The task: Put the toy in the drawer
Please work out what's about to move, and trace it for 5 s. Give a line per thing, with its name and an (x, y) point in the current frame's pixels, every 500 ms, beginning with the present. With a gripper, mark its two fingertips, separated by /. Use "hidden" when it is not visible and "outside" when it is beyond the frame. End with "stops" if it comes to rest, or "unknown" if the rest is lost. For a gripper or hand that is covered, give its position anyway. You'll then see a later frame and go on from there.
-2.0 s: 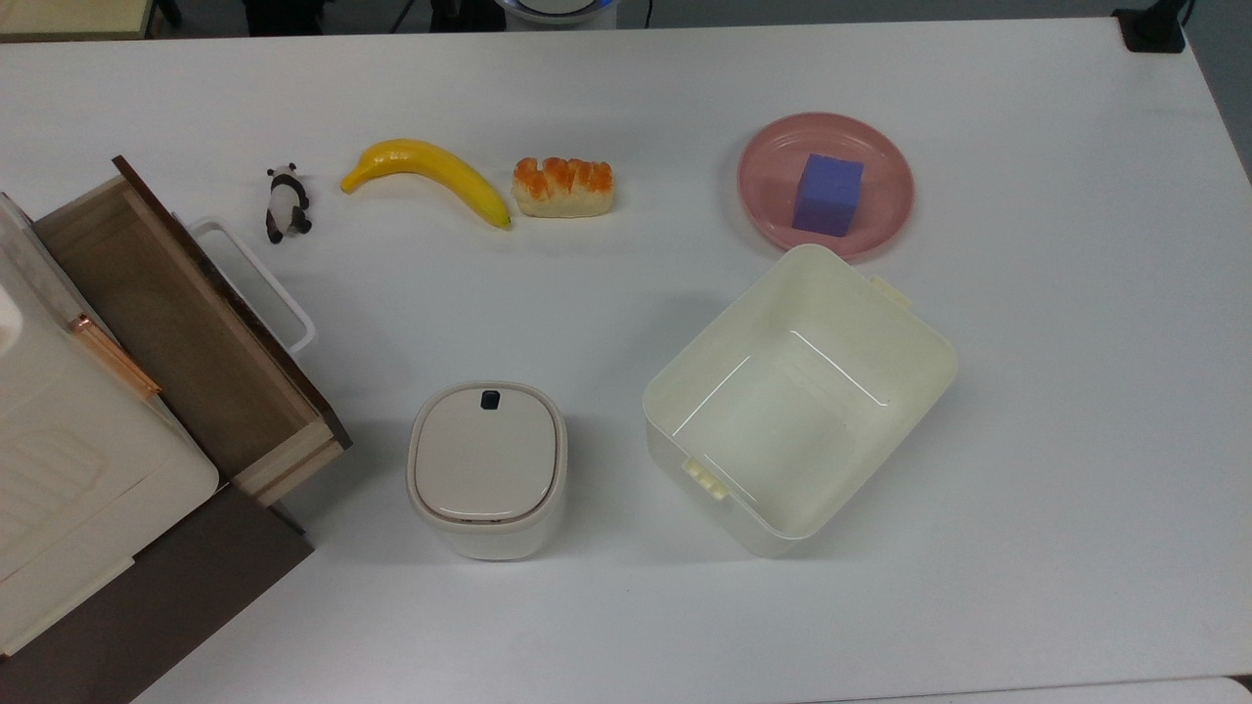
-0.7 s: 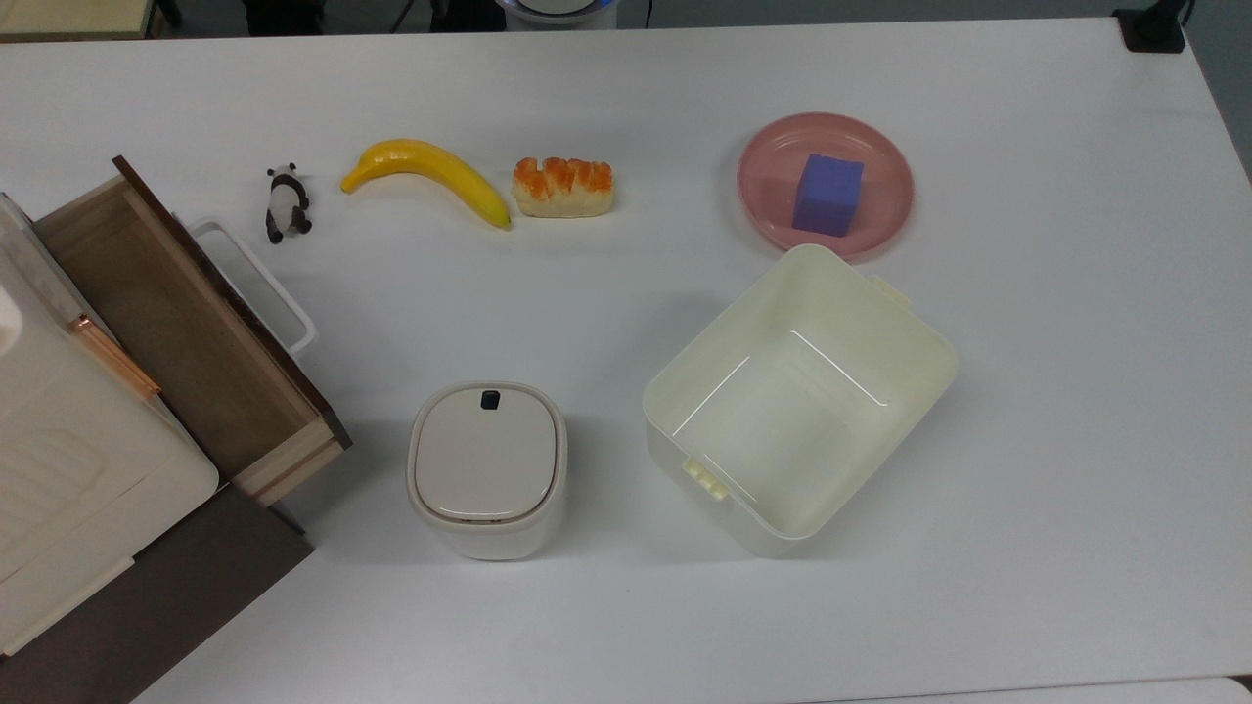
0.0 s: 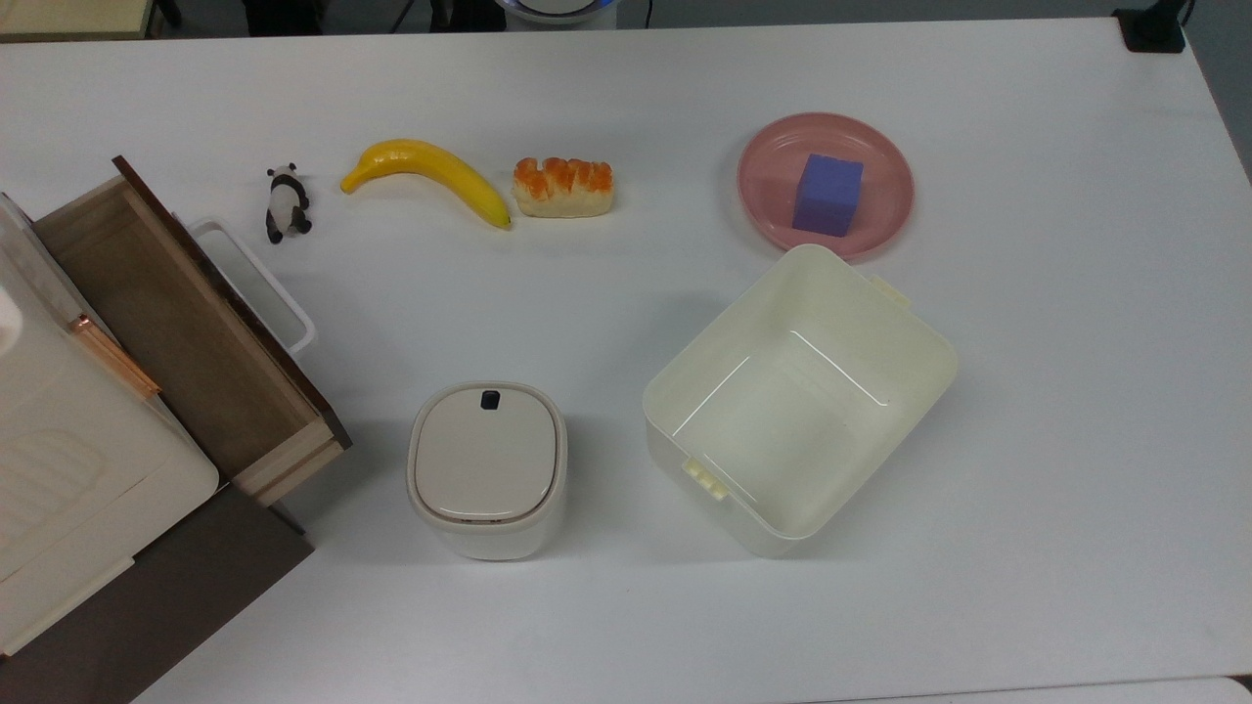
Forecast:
panda toy: (288, 203) (288, 203) (288, 203) (288, 203) (288, 203) (288, 203) (284, 205) (272, 208) (282, 210) (324, 214) (280, 193)
gripper: outside/(437, 6) (290, 2)/(400, 18) (260, 56)/(357, 77) (249, 127)/(338, 143) (243, 162)/(326, 172) (227, 176)/(310, 186) (235, 190)/(304, 197) (255, 194)/(284, 197) (261, 200)/(290, 204) (312, 185)/(346, 190) (279, 159)/(317, 166)

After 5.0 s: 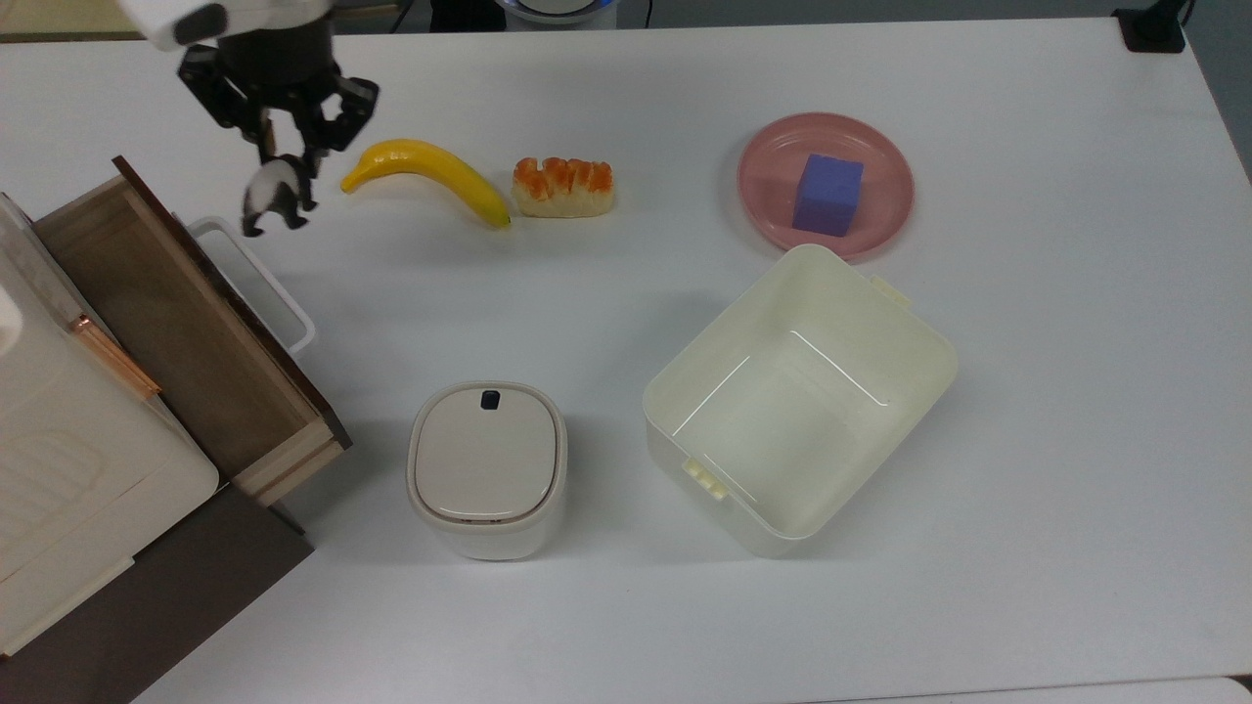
panda toy: (278, 192) (119, 173) (59, 201) (53, 218) (79, 230) (83, 233) (102, 233) stops
gripper: (272, 158)/(310, 164) (139, 146)/(174, 157) (97, 191)/(126, 207) (98, 225)/(125, 241) (42, 214)/(110, 259) (32, 208)/(110, 258) (35, 207)/(117, 259) (87, 170)/(173, 221) (78, 142)/(162, 195) (162, 95)/(260, 126) (270, 20)/(375, 37)

